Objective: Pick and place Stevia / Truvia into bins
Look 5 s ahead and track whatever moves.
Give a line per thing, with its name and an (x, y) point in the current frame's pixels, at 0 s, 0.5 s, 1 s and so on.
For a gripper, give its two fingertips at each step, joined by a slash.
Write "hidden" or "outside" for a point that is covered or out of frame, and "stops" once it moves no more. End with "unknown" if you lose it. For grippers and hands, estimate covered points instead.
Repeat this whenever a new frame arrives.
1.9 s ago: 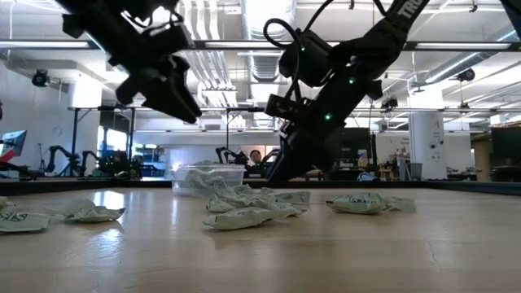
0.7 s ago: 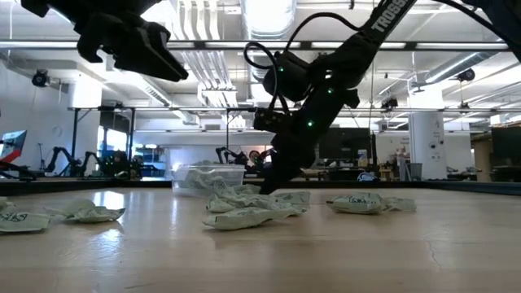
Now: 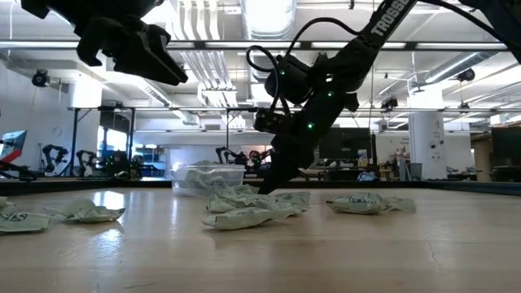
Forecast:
pale green sweetener packet: (265, 195) (265, 195) (263, 195) (260, 194) (259, 194) (265, 179) (256, 154) (228, 131) (212, 140) (206, 162) (205, 168)
robot's right gripper: (262, 197)/(264, 195) (261, 195)/(261, 194) (263, 186)/(263, 186) (253, 183)/(254, 182) (255, 196)/(256, 195) (269, 199)/(269, 199) (260, 149)/(260, 149) (231, 127)/(231, 127) (216, 143)/(216, 143) (217, 150)/(217, 150) (213, 145)/(216, 142)

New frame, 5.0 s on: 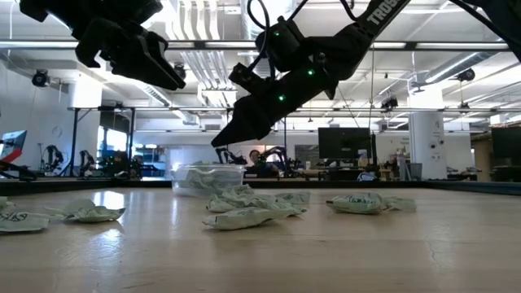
pale green sweetener packet: (2, 205) (2, 205) (2, 205) (2, 205) (2, 204) (86, 168) (142, 142) (197, 117) (218, 149) (215, 166) (213, 166)
robot's left gripper: (182, 86)/(176, 87) (172, 98)/(166, 99) (95, 144)/(74, 139) (10, 176)/outside outside (91, 164)/(89, 165) (178, 99)/(178, 100) (207, 106)/(206, 106) (217, 153)/(216, 154) (218, 164)/(217, 165) (221, 155)/(217, 162)
robot's right gripper: (213, 145)/(216, 142) (230, 133)/(232, 132) (274, 144)/(273, 144) (283, 148)/(280, 148) (283, 148)/(281, 148) stops

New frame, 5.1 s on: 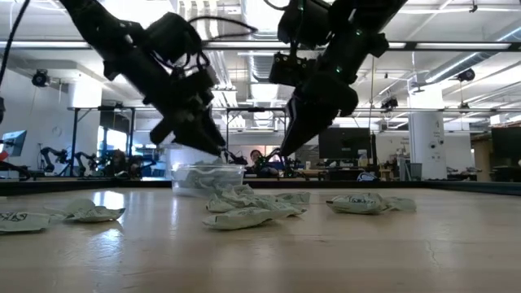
pale green sweetener packet: (292, 199) (292, 199) (292, 199) (292, 199) (286, 193) (259, 164) (233, 134) (224, 149) (215, 163) (210, 172) (210, 173)
robot's left gripper: (221, 146)/(217, 153) (188, 110)/(182, 112) (175, 95)/(165, 95) (169, 102)/(157, 102) (167, 103)/(156, 103) (166, 104)/(155, 104) (166, 104)/(155, 104) (166, 104)/(154, 104) (164, 104)/(152, 105) (163, 105)/(152, 105) (138, 120)/(121, 114)
robot's right gripper: (284, 155)/(283, 155) (269, 156)/(268, 156) (300, 186)/(295, 186) (297, 193)/(293, 193) (297, 204)/(293, 203) (300, 200)/(299, 199) (241, 139)/(241, 139) (206, 147)/(206, 147) (206, 168)/(206, 168) (209, 170)/(211, 166) (237, 130)/(238, 129)

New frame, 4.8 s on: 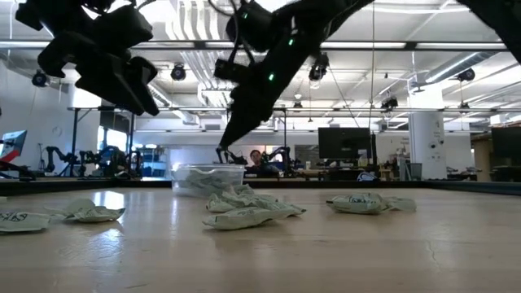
pale green sweetener packet: (1, 199) (1, 199) hidden hidden (25, 208) (44, 204) (49, 204) (49, 204) (44, 203) (98, 166) (174, 132)
robot's left gripper: (155, 112)/(143, 112) (89, 141)/(62, 131) outside outside (41, 193)/outside (68, 184)/(32, 197) (57, 195)/(24, 206) (53, 197)/(18, 208) (39, 201)/(25, 205) (91, 165)/(83, 168) (177, 124)/(175, 128)
robot's right gripper: (222, 146)/(224, 144) (260, 123)/(257, 123) (279, 132)/(275, 131) (278, 132)/(275, 132) (279, 133)/(275, 132) (277, 133)/(274, 132) stops

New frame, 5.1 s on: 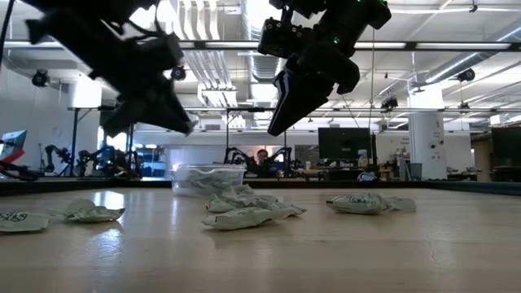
pale green sweetener packet: (190, 125) (192, 146) (195, 168) (195, 172) stops
pale green sweetener packet: (358, 198) (358, 198) (358, 198) (358, 198) (358, 198) (355, 198) (353, 198) stops
robot's left gripper: (187, 124)/(186, 128) (193, 152)/(191, 154) (194, 147)/(189, 155) (187, 126)/(182, 129) (178, 133)/(171, 135) stops
robot's right gripper: (274, 134)/(272, 134) (274, 134)/(272, 134) (282, 138)/(280, 138) (338, 171)/(336, 171) (356, 196)/(352, 195) (359, 200)/(351, 197) (358, 200)/(351, 197) (355, 199)/(353, 198) (349, 197)/(347, 196) (350, 200)/(346, 196) (356, 206)/(354, 202)

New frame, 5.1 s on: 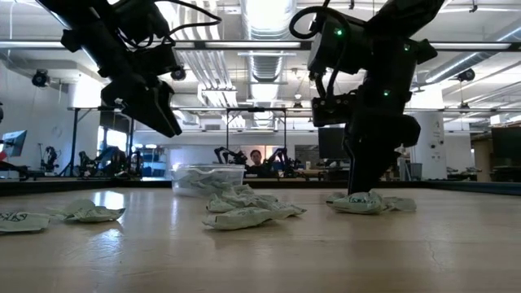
pale green sweetener packet: (350, 197) (345, 195) (317, 180) (244, 121) (226, 126) (216, 154) (212, 165) (210, 169) stops
robot's left gripper: (177, 133)/(171, 135) (177, 133)/(171, 135) (177, 133)/(171, 135) (177, 133)/(171, 135) (177, 133)/(171, 136) (174, 135)/(168, 138) (174, 135)/(167, 138) (168, 139)/(158, 139) (151, 132)/(130, 124) (102, 110)/(49, 98) (93, 191)/(36, 198)
robot's right gripper: (357, 206)/(354, 203) (355, 203)/(354, 203) (330, 185)/(330, 185) (247, 120)/(247, 120) (230, 137)/(230, 137) (224, 157)/(224, 157) (225, 160)/(226, 159) (252, 133)/(253, 132) (292, 175)/(290, 175) (302, 181)/(300, 181) (300, 179)/(299, 179)

